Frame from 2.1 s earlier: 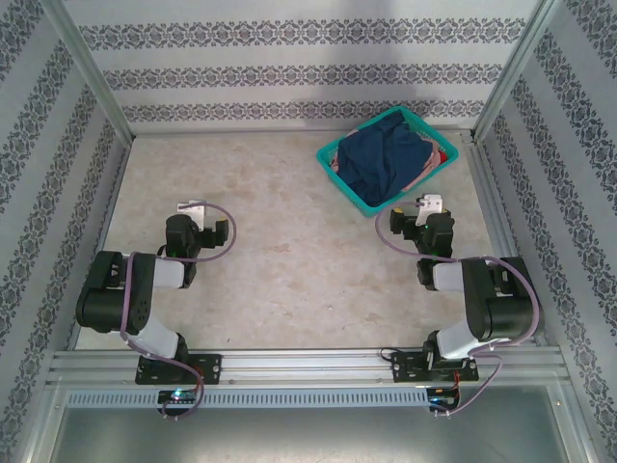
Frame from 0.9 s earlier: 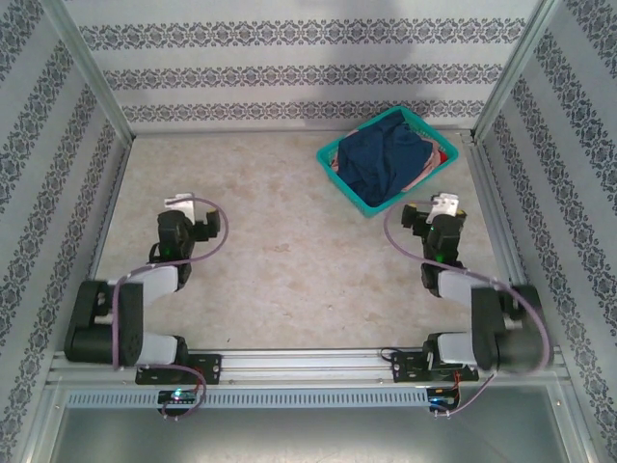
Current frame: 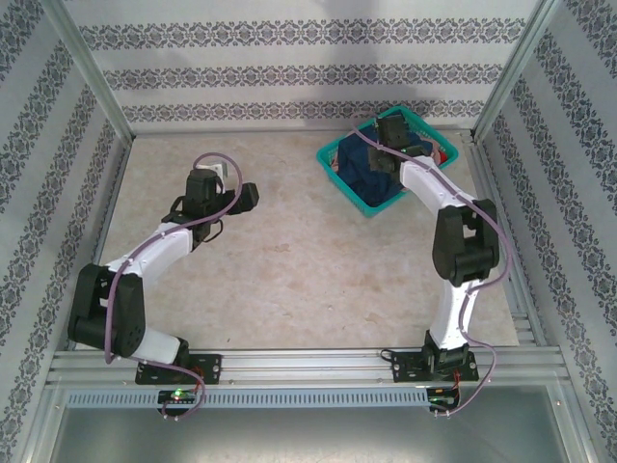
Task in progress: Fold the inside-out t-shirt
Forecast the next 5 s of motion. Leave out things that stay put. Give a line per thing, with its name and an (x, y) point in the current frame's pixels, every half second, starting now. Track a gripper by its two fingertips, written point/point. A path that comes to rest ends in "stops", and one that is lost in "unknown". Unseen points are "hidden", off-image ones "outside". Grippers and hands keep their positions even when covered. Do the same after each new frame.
navy blue t-shirt: (382, 160) (380, 162) (341, 197) (301, 231) (262, 266) (262, 266) (262, 266) (262, 266) (262, 266) (262, 266) (263, 253)
teal plastic basket: (387, 159) (387, 159) (387, 159) (387, 159) (387, 159) (405, 158) (424, 157) (444, 155) (462, 152) stops
pink garment: (391, 162) (389, 160) (390, 161) (392, 161) (393, 162) (412, 160) (430, 158) (449, 154) (464, 150) stops
robot's left gripper: (222, 196)/(252, 191) (219, 199)/(250, 193) (218, 191)/(248, 185) (237, 176)/(258, 173) (197, 203)/(230, 192) (211, 215)/(243, 206) (219, 215)/(251, 208) (224, 219)/(255, 213) (215, 240)/(244, 232) (217, 232)/(239, 222) (243, 189)/(244, 189)
robot's right gripper: (377, 157)/(392, 156) (394, 137)/(395, 136) (336, 54)/(337, 54) (265, 119)/(286, 113) (328, 182)/(353, 174) (394, 197)/(409, 192) (354, 161)/(377, 159) (416, 165)/(432, 167) (276, 208)/(297, 197) (266, 215)/(280, 210) (302, 182)/(302, 182)

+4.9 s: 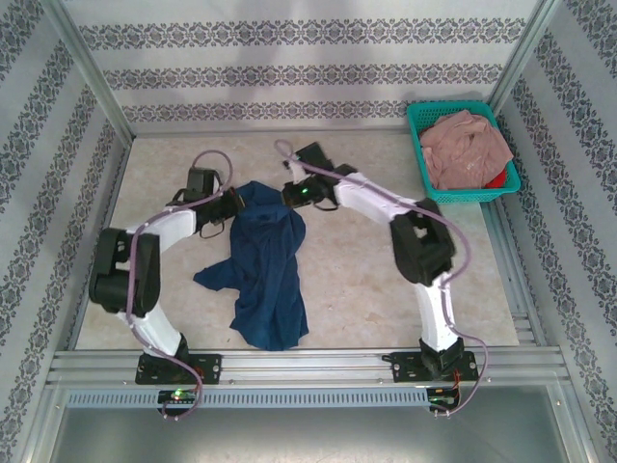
navy blue t-shirt: (263, 265) (264, 205) (270, 201) (271, 205) (270, 200) (301, 175) (313, 186) (326, 213) (324, 208) (342, 218) (361, 217)
robot's left gripper: (240, 205)/(240, 205) (255, 115)/(255, 115) (264, 127)/(264, 127) (255, 127)/(256, 127) (252, 128)/(252, 128) (193, 115)/(194, 115) (205, 139)/(205, 139) (246, 198)/(246, 198) (247, 197)/(247, 197) (291, 217)/(295, 216) (257, 218)/(273, 214)
robot's right gripper: (286, 198)/(287, 198) (327, 133)/(336, 128) (287, 266)/(304, 255) (314, 238)/(321, 235) (312, 254)/(312, 254) (410, 123)/(411, 123) (404, 131)/(405, 131) (339, 177)/(359, 175) (321, 250)/(338, 241) (391, 161)/(403, 161) (311, 257)/(330, 245)

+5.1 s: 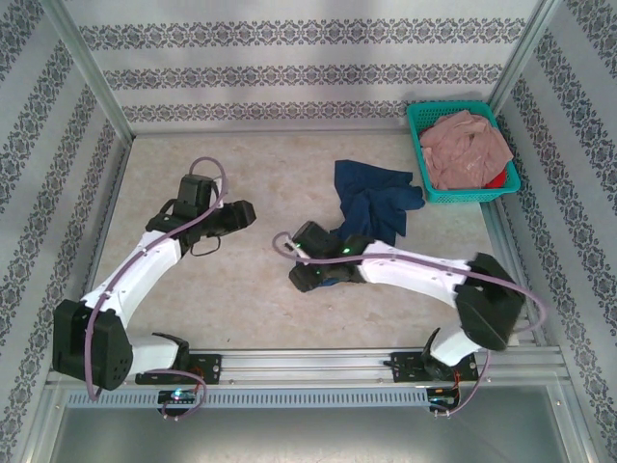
navy blue t-shirt: (364, 214) (359, 215) (357, 214) (362, 211) (369, 202) (376, 201) (383, 207) (391, 212) (369, 205) (332, 193) (298, 181)
robot's left gripper: (237, 221)/(254, 215) (228, 231)/(244, 225) (260, 234)/(275, 231) (294, 231)/(310, 231) (323, 209)/(323, 209) (270, 119)/(274, 120) (335, 258)/(350, 266) (354, 264)/(365, 272) (290, 183)/(290, 183) (194, 124)/(194, 124) (203, 73)/(203, 73)
robot's right gripper: (299, 277)/(314, 264) (305, 268)/(305, 268) (359, 186)/(359, 186) (393, 184)/(394, 184) (400, 173)/(400, 174) (436, 107)/(437, 107) (423, 148)/(423, 148) (425, 148)/(425, 148) (413, 135)/(414, 135) (459, 136)/(460, 136) (414, 50)/(414, 51)

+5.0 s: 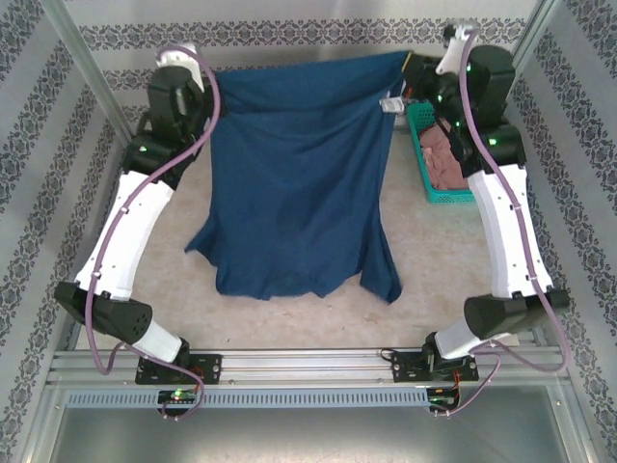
navy blue t-shirt: (298, 180) (303, 188) (308, 195) (310, 198) (310, 195) (309, 191) (310, 188) (312, 186) stops
robot's left gripper: (205, 79)/(205, 79) (193, 101)/(194, 101) (258, 268)/(276, 268) (323, 266)/(335, 284) (339, 277)/(339, 277) (327, 231)/(327, 231) (322, 184)/(322, 184) (310, 187)/(310, 187) (311, 187)/(311, 187) (311, 187)/(311, 187) (313, 179)/(313, 179)
robot's right gripper: (412, 57)/(413, 57) (434, 53)/(434, 53) (400, 221)/(418, 226) (406, 209)/(425, 216) (401, 216)/(419, 223) (352, 253)/(368, 250) (308, 254)/(317, 247) (318, 218)/(328, 212) (319, 215)/(331, 208) (322, 211)/(333, 206) (308, 221)/(317, 215)

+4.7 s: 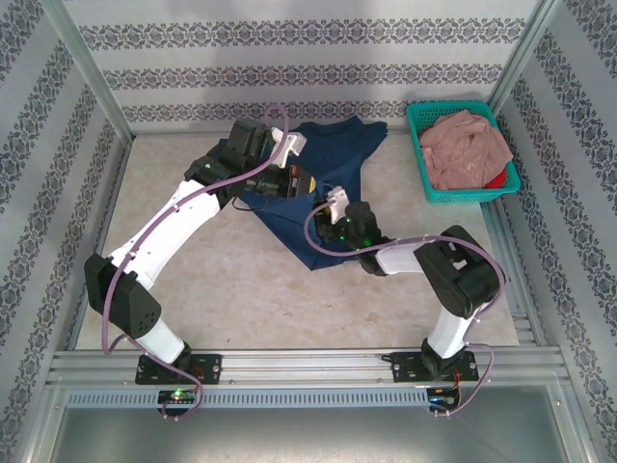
navy blue t-shirt: (310, 183) (311, 181) (315, 189) (306, 199) (301, 204) (302, 199) (302, 195) (306, 192) (294, 223) (308, 192) (315, 217)
robot's left gripper: (312, 185)/(313, 185) (312, 179)/(313, 179) (309, 187)/(309, 187) (331, 159)/(331, 159) (338, 160)/(339, 160) (328, 149)/(328, 149) (271, 129)/(271, 129) (222, 147)/(222, 147) (215, 159)/(215, 159) (232, 203)/(232, 203) (248, 196)/(268, 192)
robot's right gripper: (315, 213)/(324, 208) (300, 224)/(310, 217) (313, 204)/(324, 200) (304, 206)/(319, 199) (295, 211)/(315, 199) (304, 215)/(325, 203) (320, 222)/(321, 222) (317, 199)/(318, 198) (306, 198)/(306, 198) (312, 136)/(313, 136) (328, 155)/(328, 155)

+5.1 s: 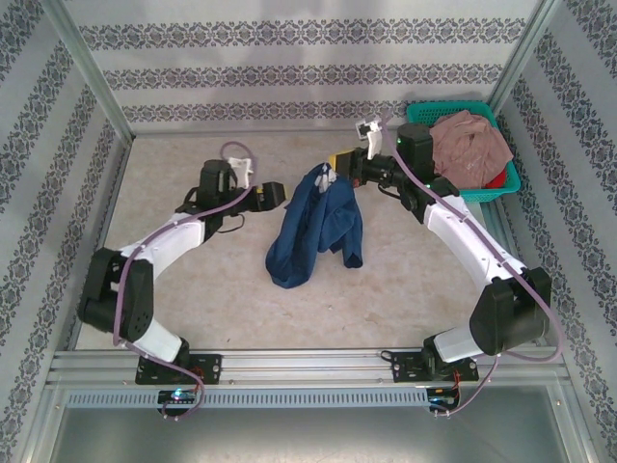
navy blue t-shirt: (316, 222) (317, 219) (306, 224) (308, 244) (316, 245) (312, 238) (307, 231) (299, 226) (296, 226) (304, 230) (317, 232)
robot's left gripper: (266, 193)/(285, 192) (294, 192)/(294, 192) (259, 198)/(260, 198) (266, 200)/(284, 200) (314, 207)/(327, 218) (317, 198)/(317, 198) (311, 190)/(311, 190) (290, 165)/(290, 165) (295, 172)/(295, 172) (281, 208)/(298, 210) (297, 225)/(298, 225)
robot's right gripper: (330, 159)/(331, 159) (342, 155)/(343, 155) (354, 184)/(354, 184) (348, 219)/(348, 219) (326, 200)/(326, 200) (340, 204)/(354, 204) (341, 223)/(346, 223) (352, 227)/(370, 225) (293, 198)/(303, 191) (323, 205)/(324, 204) (355, 179)/(355, 179)

